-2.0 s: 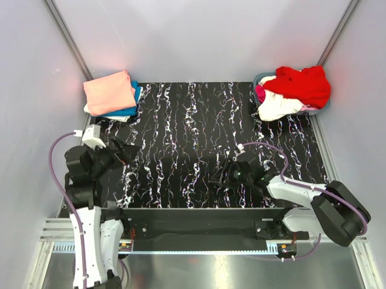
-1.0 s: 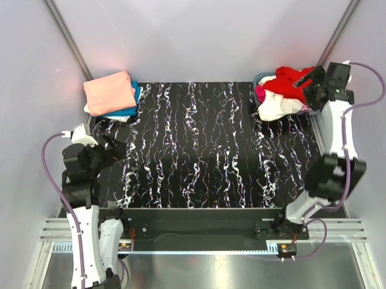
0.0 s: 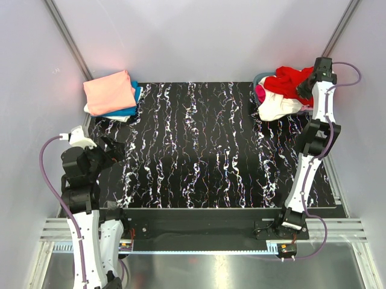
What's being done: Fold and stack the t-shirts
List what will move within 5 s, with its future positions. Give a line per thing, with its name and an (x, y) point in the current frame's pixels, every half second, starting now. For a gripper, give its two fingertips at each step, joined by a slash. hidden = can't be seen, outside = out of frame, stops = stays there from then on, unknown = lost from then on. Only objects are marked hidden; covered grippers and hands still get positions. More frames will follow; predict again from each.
red t-shirt: (300, 85) (279, 80) (229, 112) (199, 173) (199, 173) (199, 173) (200, 173) (208, 163) (221, 160) (233, 157) (233, 157)
robot's left gripper: (103, 152)/(123, 143) (103, 152)/(122, 143) (101, 152)/(121, 143) (124, 156)/(144, 151) (108, 158)/(131, 152) (98, 161)/(121, 152) (97, 161)/(121, 152) (104, 160)/(126, 153) (148, 171)/(166, 170) (179, 178)/(192, 180) (188, 174)/(198, 177)
robot's right gripper: (297, 95)/(297, 95) (285, 68)/(285, 68) (262, 75)/(278, 86) (248, 132)/(265, 142) (173, 212)/(191, 205) (159, 224)/(173, 217) (170, 215)/(170, 215) (274, 120)/(274, 120) (266, 153)/(266, 153) (266, 155)/(266, 155) (265, 157)/(265, 157)

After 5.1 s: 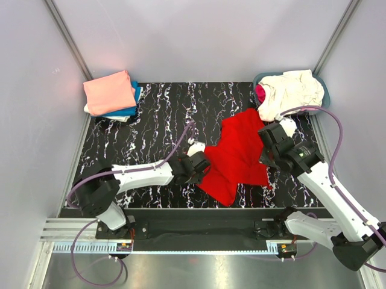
red t-shirt: (233, 157) (233, 157) (233, 157) (233, 157) (233, 157) (233, 157) (231, 152) (242, 155) (236, 163) (215, 163) (202, 159)
robot's left gripper: (188, 174)/(198, 177) (187, 177)/(195, 180) (187, 177)/(193, 179) (184, 175)/(193, 177) (186, 174)/(191, 175) (191, 175)/(191, 175) (169, 138)/(169, 138) (112, 116)/(112, 116) (101, 102)/(101, 102) (137, 92)/(138, 92) (126, 108)/(142, 107)
robot's right gripper: (265, 157)/(265, 157) (264, 157)/(264, 157) (264, 158)/(264, 158) (263, 159)/(263, 159) (263, 158)/(263, 158) (263, 159)/(263, 159) (293, 121)/(293, 121) (379, 125)/(379, 125) outside (218, 78)/(237, 78) (225, 98)/(244, 99)

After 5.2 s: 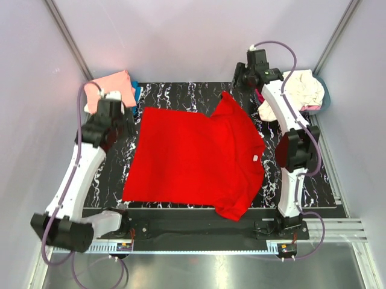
red t-shirt: (196, 157) (196, 157) (196, 157) (196, 157) (196, 157) (196, 156) (196, 155) (196, 155) (197, 155) (197, 149) (197, 146)
robot's left gripper: (115, 132)/(132, 130) (119, 152)/(135, 150) (119, 151)/(136, 149) (120, 151)/(136, 148) (120, 151)/(136, 148) (120, 151)/(136, 148) (121, 152)/(137, 149) (142, 140)/(155, 138) (150, 129)/(162, 126) (141, 117)/(149, 114) (139, 109)/(151, 106)
robot's right gripper: (230, 88)/(240, 91) (226, 106)/(232, 109) (227, 109)/(234, 112) (229, 110)/(233, 112) (227, 108)/(227, 108) (194, 92)/(201, 98) (219, 88)/(233, 94) (237, 129)/(254, 131) (236, 124)/(251, 126) (232, 111)/(247, 114) (231, 102)/(246, 106)

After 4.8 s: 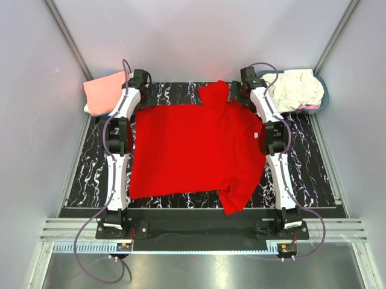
robot's left gripper: (142, 110)/(152, 107) (131, 101)/(146, 97) (125, 156)/(142, 153) (122, 158)/(139, 156) (122, 158)/(139, 155) (120, 157)/(137, 154) (121, 157)/(138, 154) (121, 157)/(138, 154) (126, 173)/(143, 167) (134, 199)/(152, 192) (139, 205)/(153, 199)
robot's right gripper: (230, 103)/(245, 107) (242, 92)/(258, 98) (226, 200)/(239, 199) (220, 207)/(232, 206) (225, 204)/(225, 204) (237, 198)/(256, 199) (231, 207)/(249, 207) (227, 208)/(237, 207) (238, 198)/(238, 198) (248, 196)/(248, 196) (248, 197)/(248, 197)

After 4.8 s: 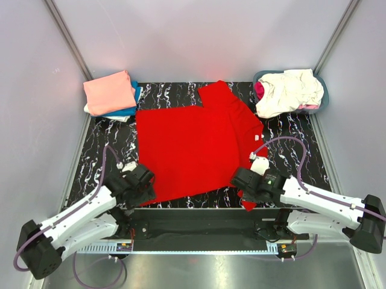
robot's left gripper: (138, 204)/(153, 197) (140, 204)/(152, 199) (146, 198)/(146, 198) (144, 186)/(145, 185) (136, 176)/(137, 175) (137, 165)/(138, 165) (137, 163)/(140, 163) (125, 161)/(145, 154) (130, 182)/(146, 172) (140, 174)/(142, 173) (129, 164)/(129, 164)
robot's right gripper: (248, 196)/(248, 196) (248, 196)/(248, 196) (248, 196)/(248, 196) (252, 196)/(252, 196) (243, 180)/(243, 180) (241, 167)/(241, 167) (239, 150)/(245, 150) (247, 146)/(265, 153) (251, 163)/(265, 172) (260, 166)/(261, 168) (270, 164)/(270, 164)

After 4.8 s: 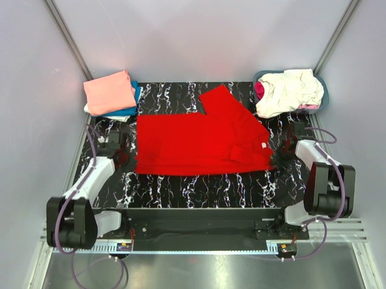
robot's left gripper: (134, 168)/(134, 168) (129, 170)/(131, 168) (120, 163)/(136, 151) (133, 166)/(148, 159) (141, 172)/(154, 166) (140, 175)/(153, 169) (130, 159)/(146, 154) (127, 159)/(143, 155) stops
robot's right gripper: (270, 165)/(270, 165) (267, 167)/(268, 168) (264, 154)/(275, 165) (238, 161)/(239, 161) (234, 164)/(234, 164) (234, 143)/(234, 143) (232, 126)/(242, 128) (244, 152)/(245, 152) (242, 154)/(242, 154) (214, 141)/(214, 141) (218, 135)/(219, 135)

